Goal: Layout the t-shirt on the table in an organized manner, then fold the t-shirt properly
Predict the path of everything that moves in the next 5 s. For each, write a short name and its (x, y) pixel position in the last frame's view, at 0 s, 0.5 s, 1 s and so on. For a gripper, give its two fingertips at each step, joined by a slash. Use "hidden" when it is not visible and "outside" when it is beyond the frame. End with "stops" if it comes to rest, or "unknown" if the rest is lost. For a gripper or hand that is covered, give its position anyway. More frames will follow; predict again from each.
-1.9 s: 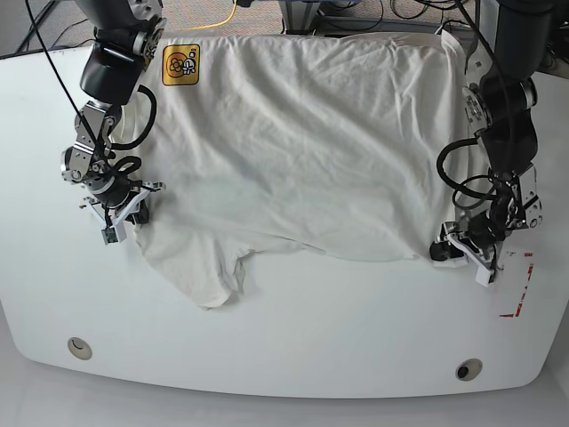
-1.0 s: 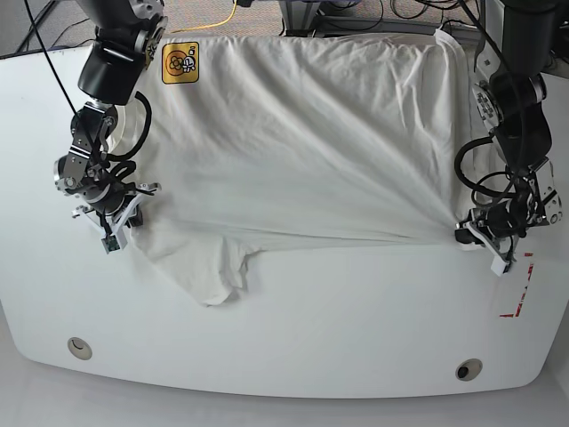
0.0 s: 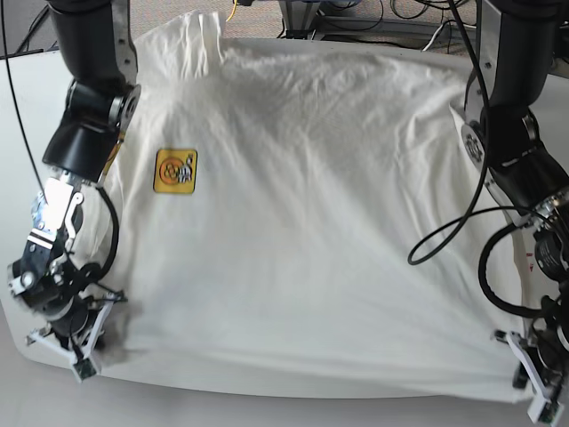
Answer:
white printed t-shirt: (299, 222) (295, 318) (292, 414) (286, 274) (289, 222) (292, 220) (293, 216) (292, 210) (294, 207) (300, 207) (307, 205)
robot's left gripper: (524, 400)/(523, 400) outside (543, 400)/(542, 400) (483, 220)/(482, 219) (473, 169)/(472, 169) (487, 155)/(486, 154) (493, 145)/(492, 145) (512, 147)/(487, 136) (528, 167)/(498, 155) (542, 186)/(512, 174) (562, 192)/(530, 182)
robot's right gripper: (93, 347)/(91, 348) outside (35, 369)/(33, 370) (108, 213)/(106, 213) (123, 176)/(121, 176) (126, 154)/(124, 154) (126, 141)/(124, 142) (131, 128)/(101, 136) (134, 139)/(88, 151) (133, 133)/(87, 146) (151, 123)/(104, 133)

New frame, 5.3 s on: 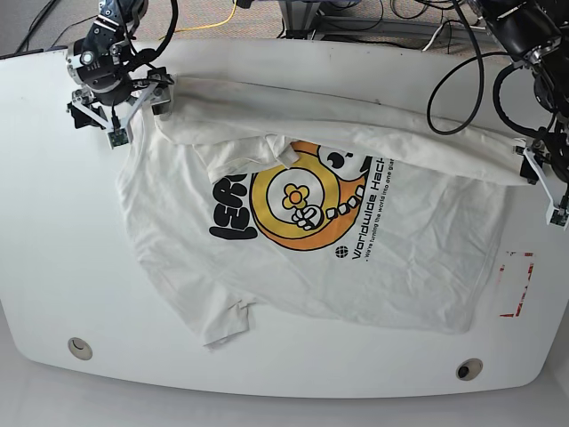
white printed t-shirt: (311, 205) (311, 205) (311, 205) (311, 205) (311, 205) (311, 205) (310, 205) (303, 205) (295, 204) stops
robot's left gripper: (565, 197)/(533, 187) (564, 188)/(532, 177) (548, 193)/(507, 177) (561, 195)/(521, 186) (563, 193)/(523, 182) (562, 187)/(523, 175) (560, 182)/(521, 170) (550, 156)/(512, 146) (533, 148)/(496, 139) (523, 139)/(485, 127) (504, 145)/(468, 130)
robot's right gripper: (154, 116)/(108, 126) (158, 127)/(112, 136) (157, 132)/(111, 141) (157, 131)/(111, 140) (166, 127)/(120, 136) (177, 109)/(132, 116) (180, 107)/(142, 112) (159, 109)/(147, 111) (147, 109)/(137, 111) stops

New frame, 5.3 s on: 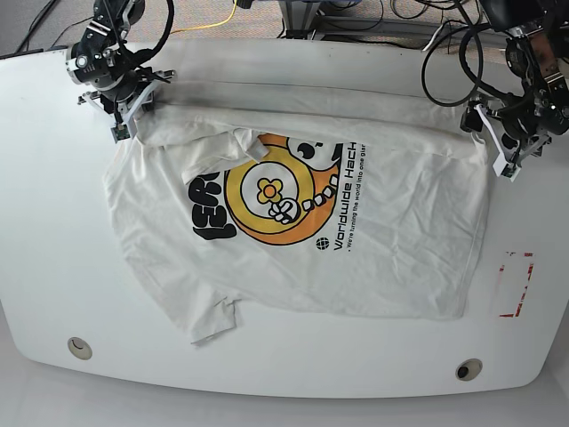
white printed t-shirt: (293, 204) (293, 205) (293, 206) (296, 208) (295, 201) (291, 187) (286, 173) (285, 164) stops
robot's left gripper: (499, 148)/(464, 134) (509, 142)/(474, 128) (492, 142)/(474, 134) (490, 144)/(486, 143) (491, 123)/(488, 121) (481, 95)/(478, 93) (479, 92)/(474, 89) (495, 96)/(467, 82) (500, 116)/(468, 100) (505, 149)/(473, 132) (515, 199)/(481, 184)
robot's right gripper: (149, 111)/(138, 113) (147, 116)/(137, 118) (143, 118)/(133, 120) (138, 119)/(135, 120) (124, 113)/(121, 113) (111, 83)/(108, 83) (112, 73)/(104, 75) (117, 75)/(79, 83) (118, 78)/(71, 89) (116, 81)/(70, 91) (109, 127)/(61, 135)

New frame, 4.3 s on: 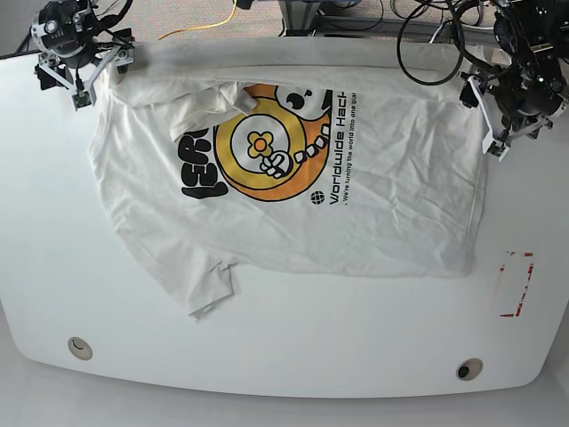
robot's left gripper: (499, 132)/(467, 115) (510, 182)/(476, 166) (518, 227)/(484, 213) (510, 252)/(478, 244) (487, 264)/(457, 255) (483, 266)/(453, 260) (476, 270)/(448, 266) (492, 275)/(465, 278) (472, 267)/(446, 268) (467, 268)/(445, 270) (446, 269)/(446, 269)
robot's right gripper: (118, 75)/(72, 85) (112, 92)/(65, 102) (107, 177)/(59, 183) (127, 247)/(84, 248) (145, 245)/(106, 243) (141, 238)/(115, 236) (133, 236)/(124, 235) (138, 237)/(130, 236) (140, 237)/(132, 237) (137, 237)/(135, 237) (145, 240)/(143, 240)

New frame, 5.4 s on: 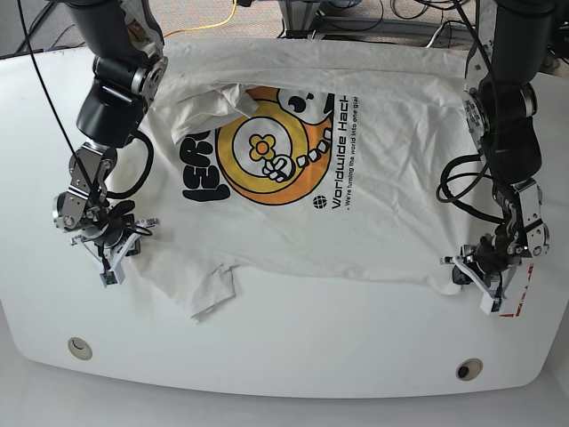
white printed t-shirt: (288, 165) (288, 157) (288, 150) (285, 141) (281, 135) stops
robot's left gripper: (459, 288)/(458, 288) (464, 287)/(463, 287) (470, 249)/(469, 249) (469, 192)/(468, 192) (482, 182)/(462, 172) (494, 202)/(459, 184) (497, 220)/(461, 201) stops
robot's right gripper: (134, 256)/(132, 256) (110, 267)/(108, 267) (95, 235)/(93, 235) (111, 180)/(108, 181) (127, 160)/(102, 168) (131, 184)/(79, 196) (163, 220)/(116, 226) (184, 218)/(140, 222) (193, 215)/(153, 219) (185, 217)/(184, 217) (180, 221)/(178, 222)

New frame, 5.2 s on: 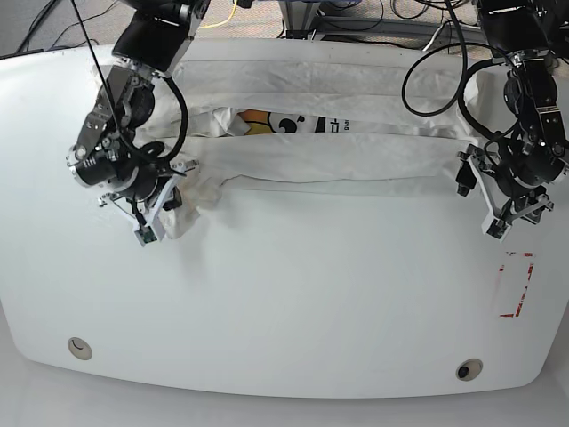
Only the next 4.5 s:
robot's left gripper: (497, 219)/(461, 200) (489, 217)/(453, 198) (488, 205)/(453, 188) (489, 209)/(454, 192) (483, 208)/(447, 192) (481, 213)/(446, 197) (481, 214)/(446, 198) (481, 214)/(446, 198) (479, 216)/(443, 198) (446, 194)/(410, 170)
robot's right gripper: (177, 207)/(175, 208) (202, 144)/(201, 145) (207, 89)/(185, 109) (192, 104)/(161, 137) (216, 112)/(188, 137) (235, 96)/(209, 122) (228, 93)/(226, 95) (252, 39)/(248, 47) (246, 51)/(226, 91) (210, 107)/(205, 111)

